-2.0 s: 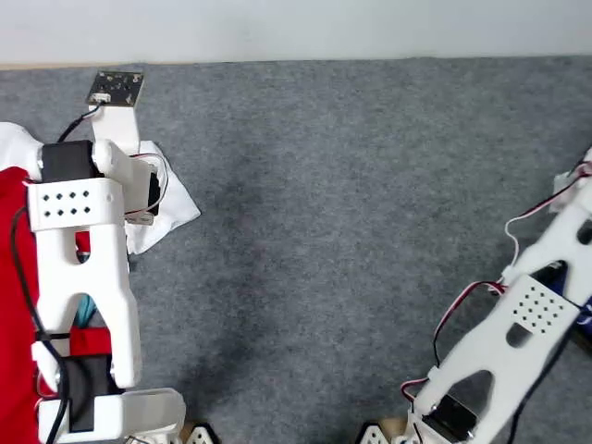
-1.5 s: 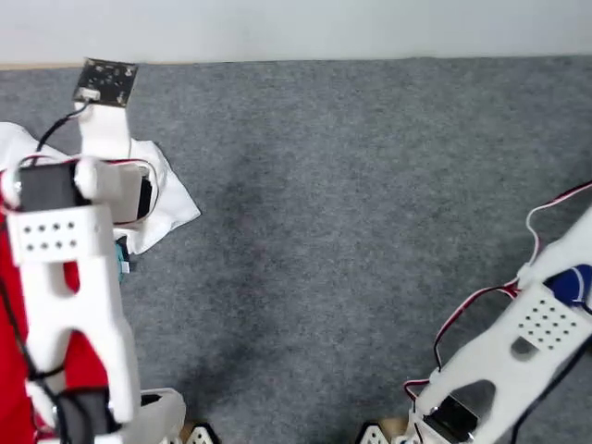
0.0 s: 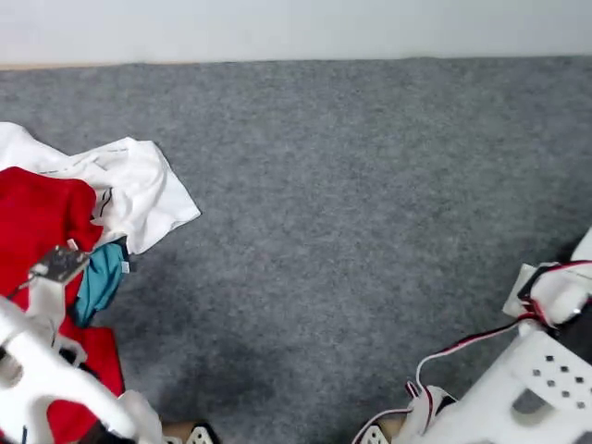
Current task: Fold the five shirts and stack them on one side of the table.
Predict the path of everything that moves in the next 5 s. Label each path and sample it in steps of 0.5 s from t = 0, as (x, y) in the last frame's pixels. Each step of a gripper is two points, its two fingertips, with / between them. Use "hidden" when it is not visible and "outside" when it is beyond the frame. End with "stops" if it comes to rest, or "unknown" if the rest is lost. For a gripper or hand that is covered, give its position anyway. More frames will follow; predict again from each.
red T-shirt: (48, 307) (48, 307) (48, 307) (41, 272) (39, 232) (85, 227) (148, 235) (210, 242) (184, 263) (178, 270) (178, 270)
left gripper: (44, 350)/(81, 363) (62, 381)/(95, 394) (75, 390)/(90, 398) (37, 353)/(47, 357) outside outside outside (120, 139)/(131, 142) (69, 207)/(79, 208) (66, 233)/(75, 234) (67, 235)/(76, 236)
right gripper: outside outside outside outside outside outside outside (490, 289)/(466, 289) (403, 250)/(382, 259) (308, 240)/(293, 257) (247, 259)/(234, 279)

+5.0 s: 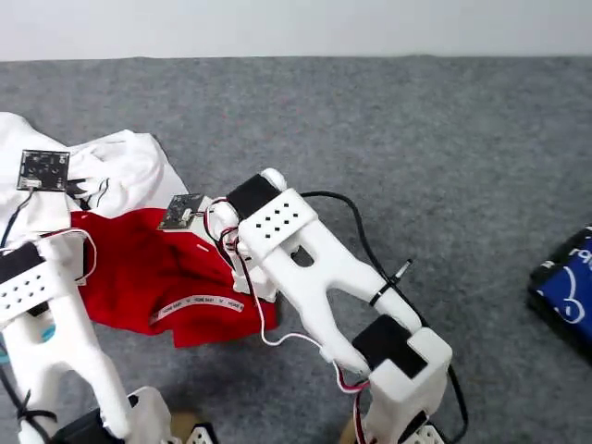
red T-shirt: (178, 270) (178, 270) (178, 271) (178, 272) (178, 272) (177, 273) (177, 273) (174, 265) (206, 232) (254, 193) (259, 196)
left gripper: (67, 235)/(76, 236) (67, 235)/(76, 236) (70, 240)/(79, 240) (72, 242)/(81, 243) (72, 242)/(81, 243) (72, 241)/(81, 242) (72, 241)/(81, 241) (67, 223)/(76, 224) (113, 148)/(124, 151) (127, 73)/(139, 78) (39, 70)/(59, 81)
right gripper: (244, 261)/(231, 281) (228, 250)/(216, 268) (229, 257)/(218, 275) (226, 264)/(216, 282) (218, 270)/(210, 286) (206, 277)/(202, 285) (215, 263)/(211, 269) (246, 223)/(243, 230) (328, 168)/(323, 175) (460, 134)/(453, 141) (586, 155)/(577, 161)

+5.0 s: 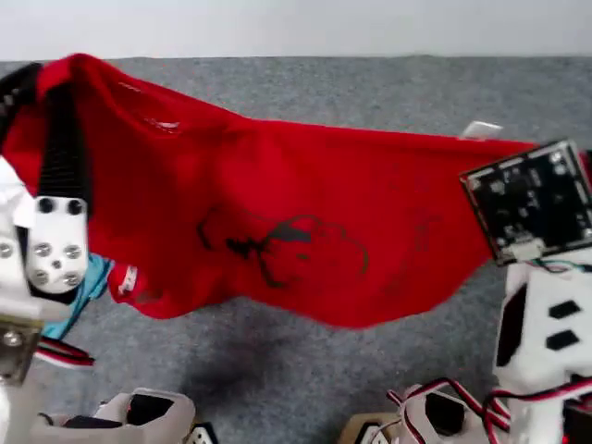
red T-shirt: (259, 196) (268, 239) (268, 313) (300, 261) (325, 230) (333, 226) (332, 206) (328, 195) (325, 210) (321, 224) (319, 237)
left gripper: (39, 70)/(59, 81) (0, 168)/(6, 176) outside outside (138, 92)/(145, 98) (176, 80)/(184, 85) (192, 47)/(200, 53) (202, 39)/(209, 43) (205, 75)/(212, 80) (208, 111)/(214, 117) (208, 166)/(213, 172)
right gripper: (586, 155)/(577, 161) outside (588, 248)/(575, 252) (579, 194)/(567, 197) (557, 156)/(548, 160) (517, 137)/(510, 142) (488, 107)/(480, 112) (478, 97)/(471, 102) (477, 122)/(471, 128) (477, 147)/(471, 153) (480, 180)/(475, 186)

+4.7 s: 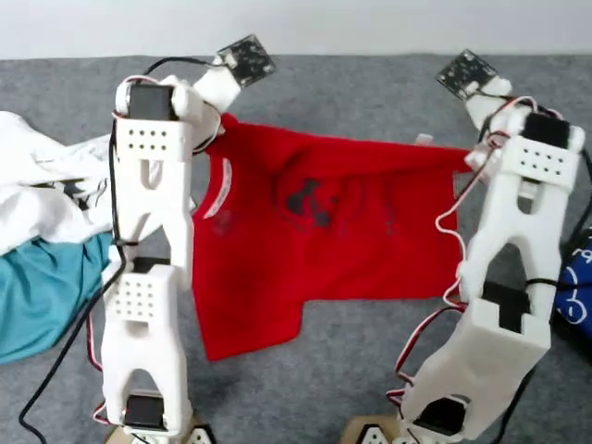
red T-shirt: (320, 229) (318, 241) (316, 252) (316, 257) stops
left gripper: (209, 126)/(216, 131) (207, 192)/(211, 199) (205, 257)/(206, 264) (206, 302)/(207, 310) (210, 320)/(210, 333) (211, 319)/(211, 343) (203, 296)/(208, 320) (186, 259)/(204, 276) (182, 237)/(206, 252) (188, 243)/(211, 258) (195, 249)/(216, 263)
right gripper: (476, 157)/(471, 164) (483, 195)/(478, 201) (489, 228)/(485, 234) (491, 229)/(487, 236) (485, 228)/(481, 234) (482, 227)/(478, 233) (486, 224)/(480, 237) (504, 222)/(492, 243) (523, 232)/(505, 250) (530, 249)/(509, 263) (537, 265)/(513, 277)

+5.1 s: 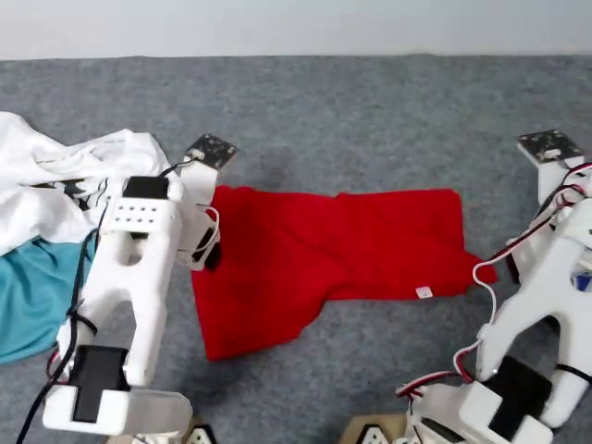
red T-shirt: (316, 258) (316, 258) (315, 258) (314, 258) (314, 258) (314, 258) (314, 258) (317, 256) (322, 250) stops
left gripper: (196, 250)/(217, 265) (201, 255)/(222, 270) (206, 261)/(226, 275) (202, 268)/(220, 283) (192, 276)/(209, 291) (192, 275)/(211, 290) (179, 255)/(201, 267) (156, 229)/(181, 237) (149, 223)/(175, 229) (117, 222)/(143, 224) (68, 224)/(94, 220)
right gripper: (538, 268)/(514, 279) (538, 268)/(514, 279) (537, 268)/(513, 279) (536, 268)/(512, 279) (536, 268)/(512, 279) (536, 268)/(512, 279) (511, 242)/(487, 252) (467, 196)/(445, 206) (454, 181)/(435, 192) (435, 173)/(417, 185) (412, 168)/(394, 182)

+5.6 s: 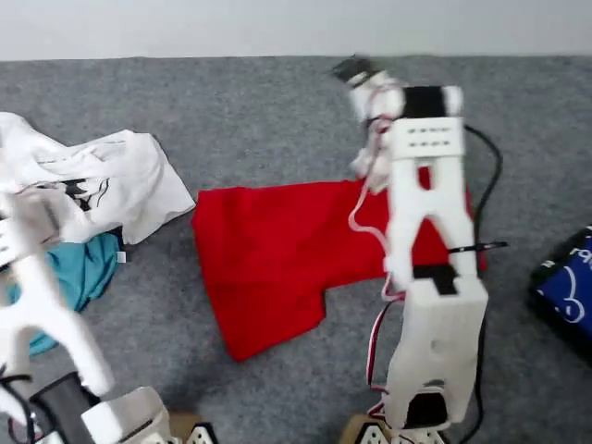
red T-shirt: (324, 248) (324, 248) (324, 248) (324, 248) (324, 248) (325, 246) (328, 243) (330, 239) (335, 234) stops
left gripper: (9, 227)/(35, 216) (5, 258)/(29, 246) outside outside outside outside outside outside outside outside outside
right gripper: (383, 163)/(366, 178) (297, 270)/(289, 290) (258, 321)/(254, 340) (249, 334)/(247, 348) (240, 347)/(241, 355) (240, 326)/(241, 333) (242, 296)/(242, 303) (245, 266)/(245, 274) (242, 244)/(242, 252) (239, 222)/(240, 235) (240, 203)/(241, 224)

